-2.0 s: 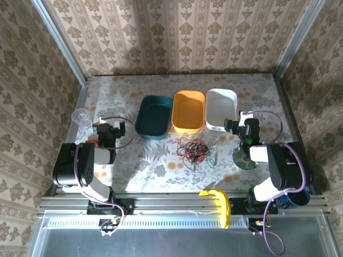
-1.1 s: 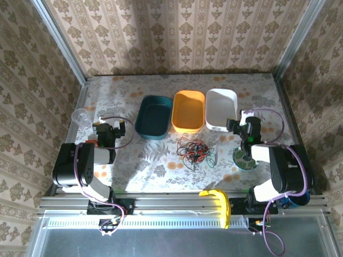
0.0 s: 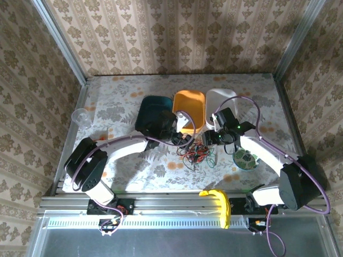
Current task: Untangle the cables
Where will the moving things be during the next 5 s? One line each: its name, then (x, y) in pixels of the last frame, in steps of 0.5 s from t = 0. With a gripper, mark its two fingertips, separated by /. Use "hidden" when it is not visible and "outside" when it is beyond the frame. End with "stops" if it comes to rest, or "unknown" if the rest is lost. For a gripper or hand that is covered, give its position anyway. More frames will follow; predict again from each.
black cable: (194, 153) (193, 153) (192, 153) (192, 152) (193, 150) (195, 147) (192, 149) (189, 152) (187, 152) (184, 153) (182, 154)
green cable: (207, 157) (207, 157) (207, 157) (207, 157) (207, 153) (211, 140) (208, 141) (205, 141) (204, 139) (206, 139) (208, 140)
green cable: (200, 153) (200, 153) (199, 153) (199, 152) (200, 149) (205, 141) (202, 142) (199, 143) stops
green cable: (198, 152) (198, 152) (198, 151) (198, 150) (199, 148) (204, 141) (201, 142) (198, 142) stops
red cable: (192, 148) (193, 149) (194, 149) (194, 149) (196, 147) (202, 142) (199, 143) stops
long red cable: (193, 151) (193, 151) (193, 151) (193, 151) (193, 149) (195, 147) (192, 148) (188, 149) (186, 149) (184, 149) (183, 150)
robot's left gripper: (179, 126)/(192, 138) (186, 131)/(197, 144) (188, 132)/(198, 144) (186, 136)/(195, 146) (189, 142)/(189, 142) (188, 141)/(188, 141) (185, 142)/(185, 142) (178, 131)/(188, 144) (194, 126)/(201, 138) (200, 135)/(200, 135) (197, 139)/(197, 140)
robot's right gripper: (205, 140)/(218, 138) (211, 154)/(217, 154) (210, 154)/(216, 154) (209, 159)/(215, 159) (211, 156)/(211, 156) (222, 141)/(223, 141) (229, 137)/(229, 137) (212, 143)/(212, 143) (206, 142)/(207, 142) (208, 137)/(214, 139) (212, 131)/(218, 135)

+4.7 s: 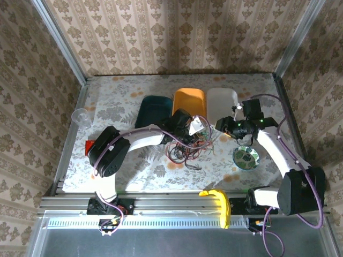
black cable: (183, 153) (182, 154) (181, 156) (178, 157) (176, 158) stops
green cable: (207, 139) (208, 140) (208, 141) (217, 131) (234, 121) (237, 117) (225, 114) (219, 114) stops
green cable: (199, 141) (199, 142) (198, 143) (195, 142) (191, 143) (189, 143) (189, 143) (189, 143) (189, 143) (190, 142) (198, 137)
green cable: (197, 141) (196, 143) (196, 144) (193, 143) (189, 144) stops
red cable: (197, 143) (197, 145) (197, 146) (201, 142) (202, 144) (202, 147) (202, 147) (202, 147) (202, 147) (202, 146) (206, 143)
long red cable: (184, 149) (183, 151) (182, 152) (179, 153) (177, 154) stops
robot's left gripper: (197, 137)/(198, 138) (197, 139)/(197, 140) (195, 141)/(196, 141) (189, 140)/(190, 140) (185, 142)/(186, 143) (184, 143)/(185, 143) (185, 142)/(185, 143) (185, 142)/(186, 143) (186, 142)/(187, 143) (186, 141)/(188, 143) (193, 134)/(195, 135)
robot's right gripper: (215, 128)/(222, 131) (205, 134)/(212, 137) (212, 134)/(213, 135) (224, 124)/(224, 124) (247, 121)/(247, 121) (254, 117)/(254, 117) (237, 104)/(239, 106) (213, 111)/(220, 114) (194, 141)/(200, 142) (195, 138)/(195, 138) (205, 129)/(205, 129)

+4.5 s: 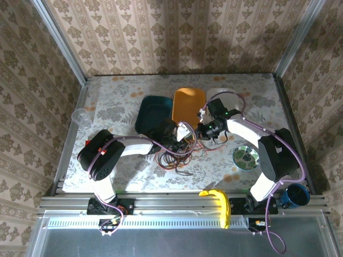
green cable: (190, 142) (198, 137) (205, 131) (212, 127) (211, 131) (206, 135) (208, 135) (214, 136) stops
green cable: (187, 144) (188, 144) (188, 143) (188, 143) (188, 144) (190, 143) (192, 142) (193, 141) (195, 141) (198, 141) (200, 141)
red cable: (202, 146) (206, 143) (210, 140) (213, 137) (211, 140) (210, 142) (210, 142) (211, 143) (212, 144) stops
robot's left gripper: (186, 141)/(188, 143) (193, 134)/(195, 135) (187, 143)/(188, 144) (182, 145)/(183, 146) (182, 133)/(188, 140) (196, 129)/(197, 132) (198, 131)/(198, 131) (194, 136)/(196, 140) (188, 139)/(193, 146) (196, 138)/(199, 142) (195, 135)/(199, 142)
robot's right gripper: (194, 138)/(195, 138) (205, 129)/(205, 130) (206, 126)/(206, 126) (221, 123)/(222, 123) (216, 127)/(217, 128) (209, 128)/(210, 128) (223, 125)/(223, 125) (234, 128)/(234, 128) (228, 125)/(228, 126) (223, 125)/(223, 126) (224, 124)/(225, 125)

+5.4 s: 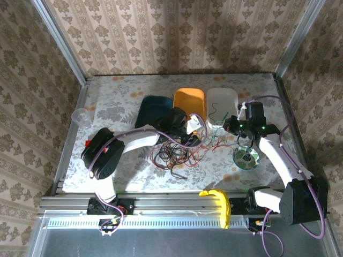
green cable: (213, 136) (217, 137) (221, 140) (220, 139) (217, 135) (216, 133) (219, 134) (224, 136) (237, 134) (236, 116) (227, 111)
green cable: (200, 141) (196, 138) (191, 136) (192, 137) (196, 137) (196, 136) stops
red cable: (213, 146) (211, 142) (210, 139) (212, 140) (212, 140) (208, 138) (204, 137) (199, 138) (195, 137) stops
long red cable: (177, 154) (174, 152) (172, 150) stops
robot's left gripper: (197, 133)/(201, 141) (196, 130)/(196, 131) (176, 132)/(176, 132) (191, 131)/(196, 139) (207, 136)/(209, 142) (207, 135)/(207, 136) (190, 129)/(191, 130) (185, 133)/(186, 134) (179, 134)/(180, 135) (181, 139)/(182, 139) (184, 138)/(184, 139)
robot's right gripper: (224, 125)/(224, 125) (230, 126)/(230, 126) (241, 133)/(242, 133) (229, 125)/(230, 125) (227, 124)/(228, 124) (228, 124)/(229, 125) (242, 132)/(242, 132) (253, 133)/(253, 134) (268, 131)/(268, 132) (261, 114)/(261, 114) (238, 95)/(239, 95)

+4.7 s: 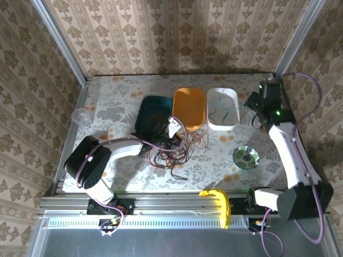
green cable: (230, 106) (224, 114) (224, 114) (226, 111) stops
green cable: (196, 133) (196, 133) (196, 133) (196, 133) (196, 133) (197, 133) (200, 133) (203, 131) (203, 130) stops
red cable: (196, 139) (196, 139) (196, 139) (196, 140) (196, 140) (197, 139) (199, 139) (202, 137) (202, 135) (203, 132) (202, 131)
robot's left gripper: (182, 139)/(183, 140) (184, 139)/(184, 139) (184, 138)/(185, 138) (186, 138)/(187, 139) (187, 137)/(187, 137) (187, 135)/(191, 141) (195, 136)/(196, 136) (198, 133)/(198, 134) (191, 133)/(193, 136) (193, 133)/(197, 139) (200, 134)/(201, 135)
robot's right gripper: (255, 99)/(256, 99) (235, 99)/(235, 99) (226, 100)/(236, 100) (194, 136)/(202, 134) (197, 142)/(198, 142) (202, 135)/(202, 135) (202, 134)/(203, 134) (209, 131)/(209, 131) (212, 130)/(212, 130) stops

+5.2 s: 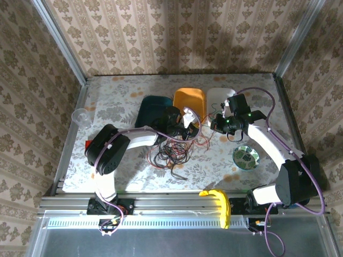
green cable: (205, 127) (215, 127) (220, 112) (218, 114) stops
red cable: (202, 130) (195, 123) (192, 126) (192, 127) (191, 127) (191, 127) (194, 115) (198, 100) (195, 104) (189, 112) (187, 116)
robot's left gripper: (200, 129)/(200, 130) (188, 126)/(188, 127) (184, 131)/(184, 131) (185, 132)/(185, 133) (187, 133)/(187, 134) (189, 132)/(189, 132) (182, 127)/(190, 134) (168, 124)/(182, 131) (154, 122)/(171, 127) (146, 122)/(164, 126) (150, 126)/(166, 130)
robot's right gripper: (211, 127)/(212, 128) (228, 135)/(228, 135) (235, 120)/(235, 120) (221, 108)/(229, 109) (202, 123)/(210, 123) (185, 124)/(191, 125) (188, 123)/(188, 123) (207, 92)/(208, 92) (196, 81)/(197, 81) (186, 105)/(189, 105) (194, 105)/(203, 104)

